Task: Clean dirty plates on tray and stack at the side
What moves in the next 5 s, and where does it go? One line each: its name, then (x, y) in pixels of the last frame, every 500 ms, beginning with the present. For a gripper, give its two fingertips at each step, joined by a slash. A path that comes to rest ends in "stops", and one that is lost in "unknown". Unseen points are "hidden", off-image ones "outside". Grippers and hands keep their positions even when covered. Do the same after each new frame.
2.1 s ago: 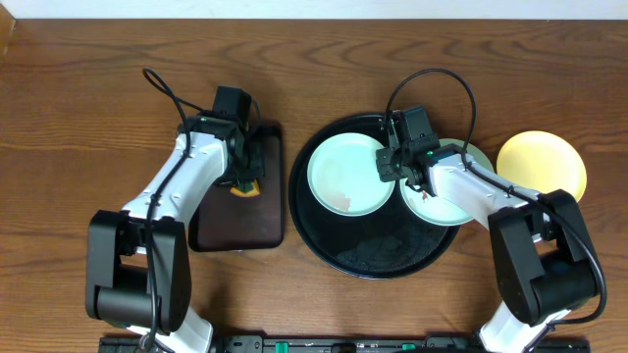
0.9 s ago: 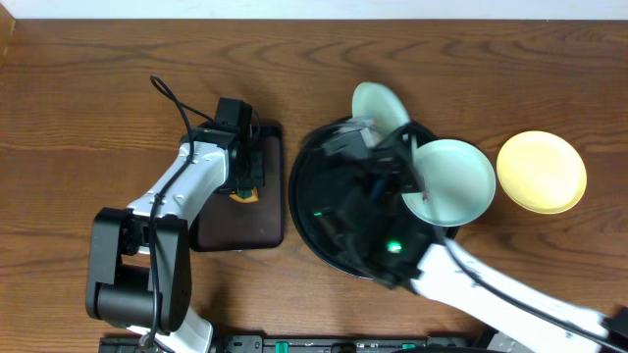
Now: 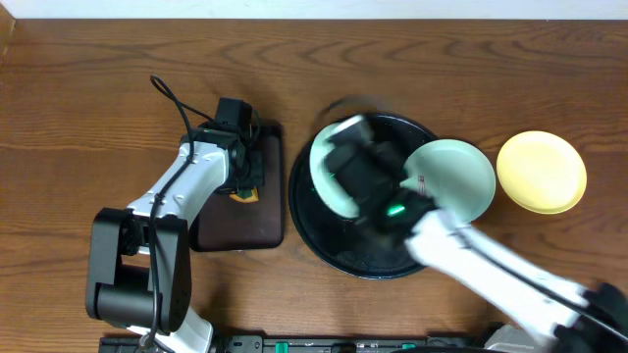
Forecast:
pale green plate: (349, 169) (571, 116) (560, 157) (544, 169) stops
pale green plate: (447, 182) (447, 182) (447, 182) (447, 182) (447, 182) (447, 182) (447, 182) (444, 181) (409, 172) (382, 174) (382, 174)
robot's right gripper: (380, 144)/(380, 144) outside (613, 186)/(613, 186) (559, 170)/(577, 188) (494, 159)/(512, 162) (489, 182)/(498, 183) (494, 190)/(495, 190) (492, 189)/(492, 189) (454, 173)/(454, 173) (422, 176)/(427, 177) (419, 155)/(431, 153)

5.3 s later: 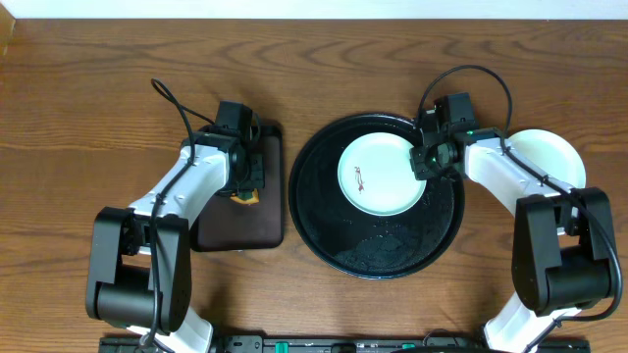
green and yellow sponge: (244, 183) (244, 183) (241, 180) (229, 168) (220, 167) (232, 152) (307, 147) (354, 156) (360, 163) (366, 169) (366, 168)
robot's left gripper: (244, 181)/(246, 181) (244, 181)/(246, 181) (240, 178)/(241, 178) (222, 171)/(224, 170) (216, 156)/(218, 156) (218, 149)/(220, 149) (309, 133)/(311, 133) (364, 159)/(365, 160) stops

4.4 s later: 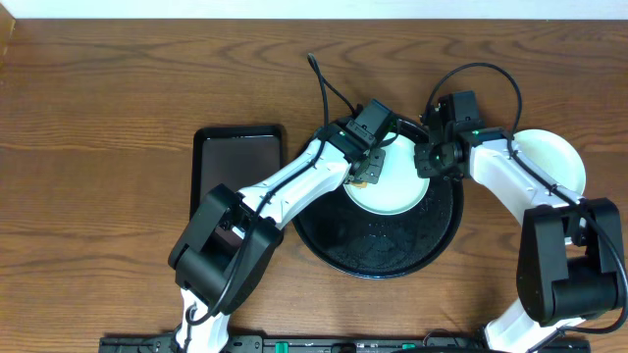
green and yellow sponge: (366, 169) (366, 169) (366, 168) (366, 171) (366, 175) (367, 175) (339, 120) (267, 155) (242, 177) stops
robot's left gripper: (360, 162)/(362, 163) (360, 162)/(361, 162) (360, 160)/(362, 160) (357, 167)/(359, 167) (357, 170)/(359, 170) (378, 183)/(380, 184) (349, 105)/(351, 104) (247, 157)/(249, 157) (231, 175)/(245, 173) (218, 180)/(255, 174) (218, 180)/(255, 174)
robot's right gripper: (422, 163)/(427, 162) (425, 167)/(428, 166) (426, 166)/(426, 166) (426, 166)/(426, 166) (426, 166)/(426, 166) (426, 166)/(426, 166) (426, 166)/(426, 166) (426, 166)/(426, 166) (422, 166)/(430, 165) (422, 166)/(428, 165) (431, 147)/(431, 147)

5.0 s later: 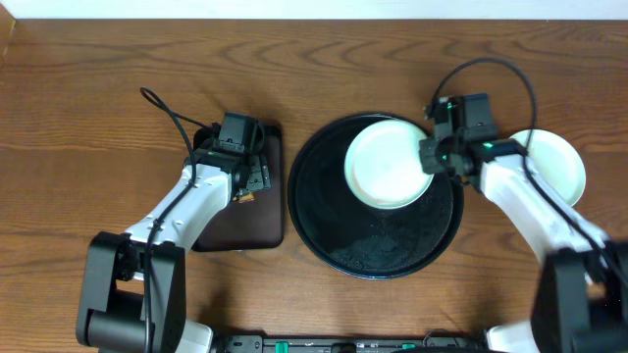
pale green plate: (390, 164) (391, 143) (385, 145) (380, 146) (375, 149) (369, 156) (379, 165) (380, 165) (416, 127) (431, 126) (446, 124)
robot's right gripper: (431, 147)/(431, 147) (431, 123)/(431, 123) (414, 125)/(414, 125) (414, 125)/(414, 125) (410, 127)/(410, 127) (412, 130)/(412, 130) (418, 140)/(418, 140) (423, 142)/(423, 142) (461, 114)/(461, 114) (427, 123)/(427, 123) (423, 128)/(423, 128)

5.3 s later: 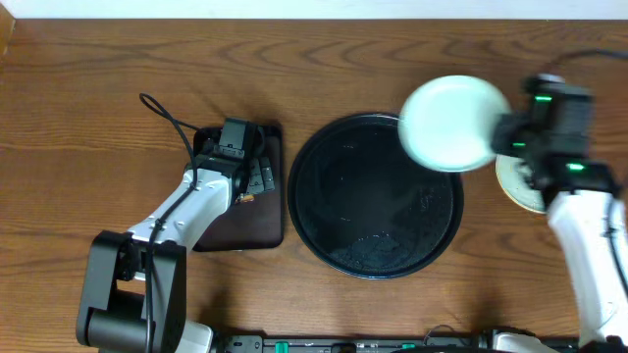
pale green plate: (455, 124) (564, 158) (540, 170) stops
robot's right gripper: (509, 122)/(509, 122) (611, 181)/(611, 181) (552, 157)/(572, 174) (436, 138)/(478, 138) (418, 142)/(460, 138) (446, 115)/(500, 101) (496, 174)/(579, 153) (462, 198)/(529, 182) (442, 210)/(495, 194) stops

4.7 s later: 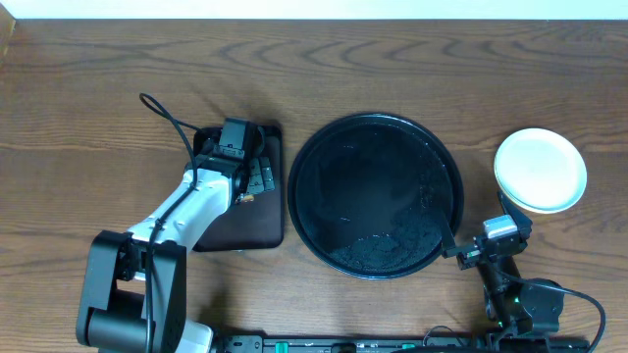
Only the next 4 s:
robot's left gripper: (215, 184)/(259, 176) (208, 166)/(254, 156) (131, 188)/(188, 168) (120, 234)/(171, 211) (135, 191)/(180, 181) (164, 210)/(204, 193) stops

